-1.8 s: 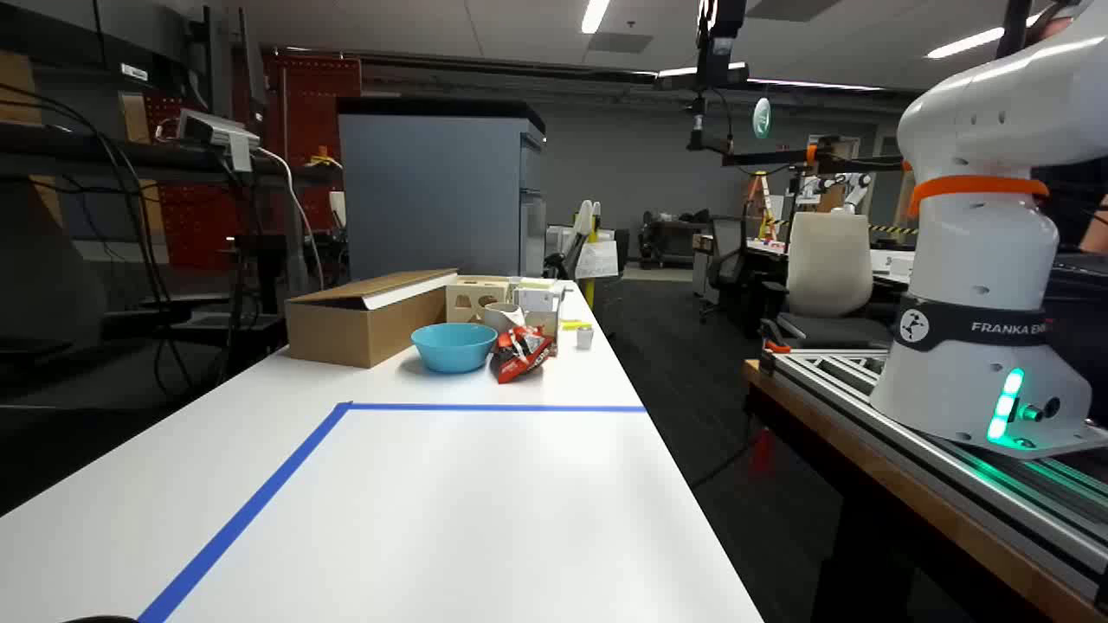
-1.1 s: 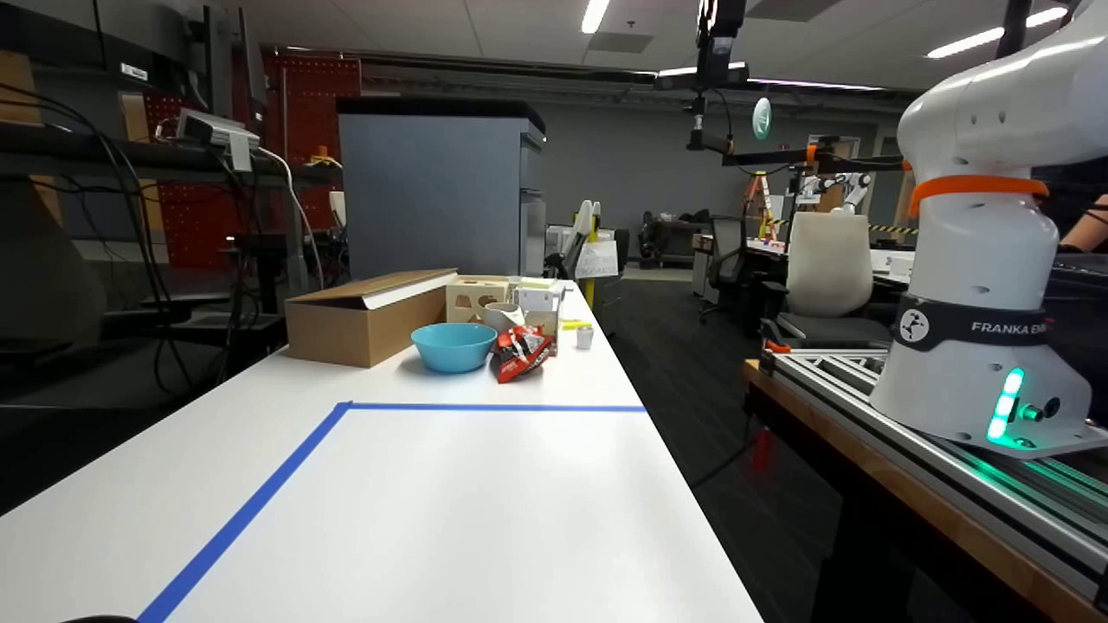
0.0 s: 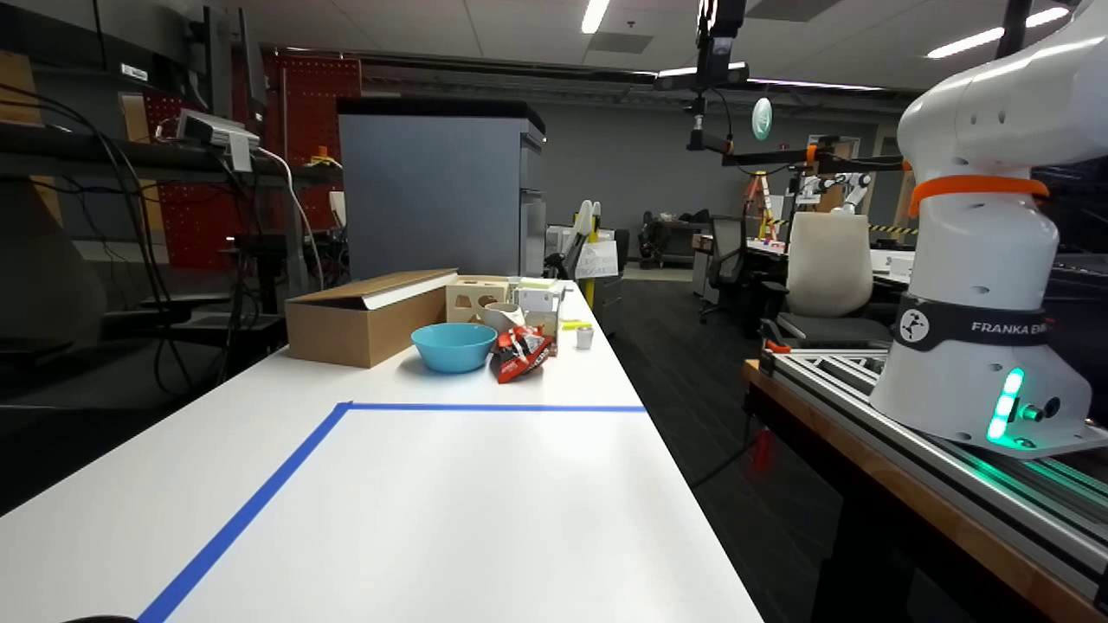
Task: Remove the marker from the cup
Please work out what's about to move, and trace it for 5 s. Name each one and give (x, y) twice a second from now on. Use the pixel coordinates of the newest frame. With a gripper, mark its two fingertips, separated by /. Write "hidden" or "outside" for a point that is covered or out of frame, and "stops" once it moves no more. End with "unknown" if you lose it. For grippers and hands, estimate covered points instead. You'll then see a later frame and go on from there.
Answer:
gripper: (702, 84)/(712, 83) (702, 85)/(712, 83) (660, 104)/(676, 113) (579, 139)/(601, 155) (487, 143)/(517, 167) (375, 101)/(424, 134) (283, 64)/(365, 108) (268, 205)/(369, 240) (229, 265)/(339, 288) (184, 286)/(310, 301) (157, 322)/(296, 329)

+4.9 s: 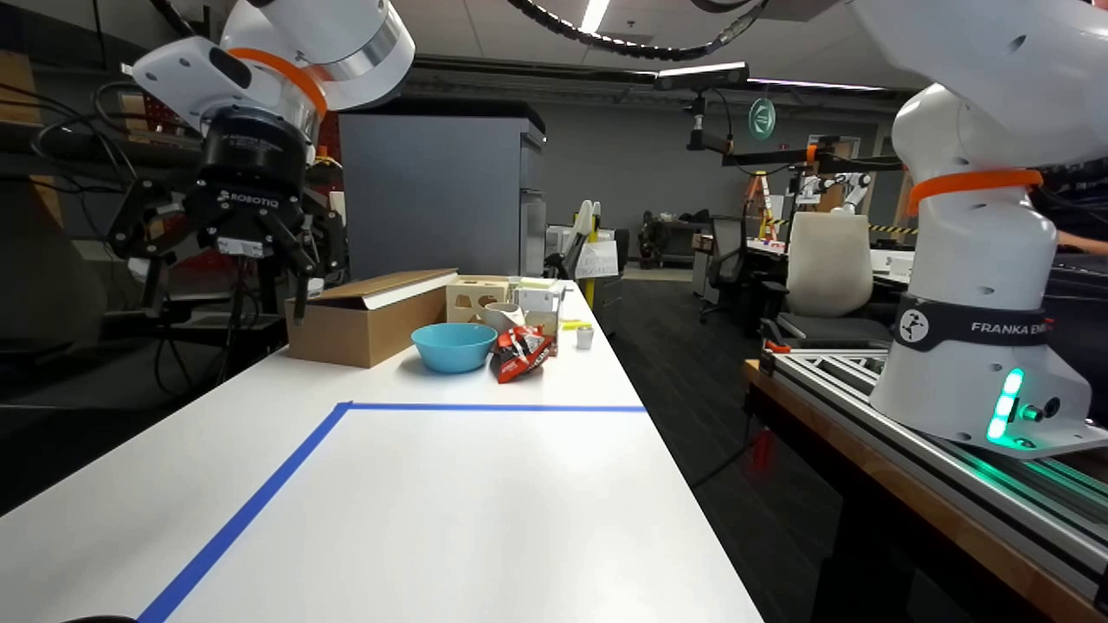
gripper: (161, 317)/(297, 325) (148, 336)/(297, 338) (151, 334)/(299, 336) (133, 327)/(285, 334) outside/(179, 387) outside/(54, 528) outside/(78, 580) outside outside outside outside

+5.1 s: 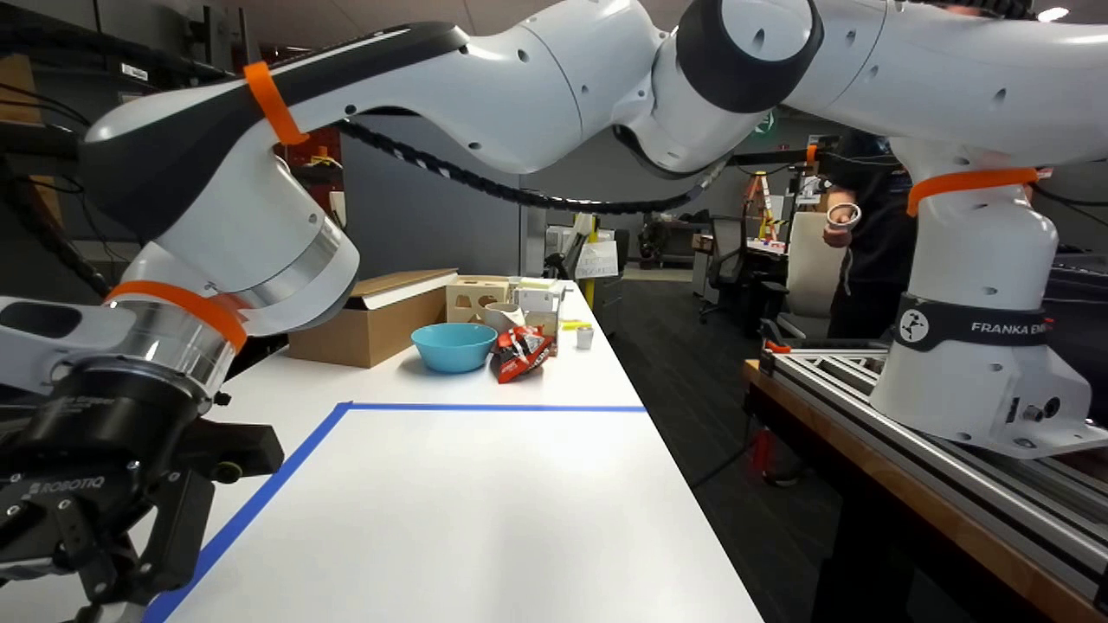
orange-capped Expo marker: hidden hidden hidden hidden hidden hidden hidden hidden (61, 620) (106, 574) (233, 597)
gripper: outside outside outside outside outside outside outside outside outside (4, 586)/(33, 589) (190, 612)/(214, 615)

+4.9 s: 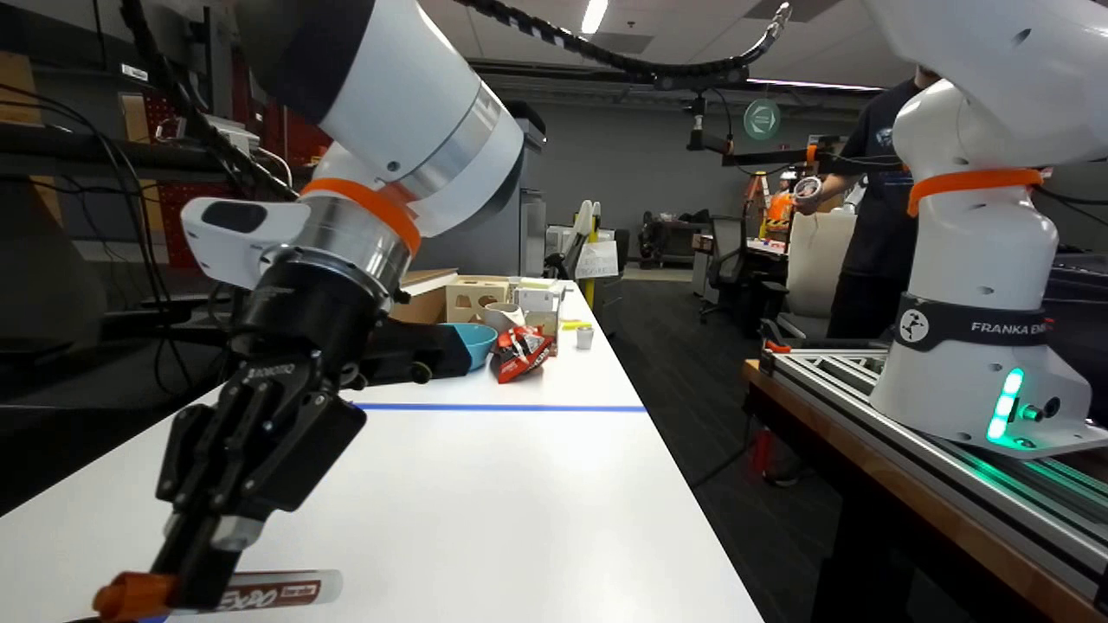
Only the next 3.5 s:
orange-capped Expo marker: (218, 594) (332, 616) hidden hidden hidden hidden hidden hidden
gripper: (165, 604)/(190, 607) outside outside outside outside outside (271, 564)/(393, 579) (240, 449)/(375, 475)

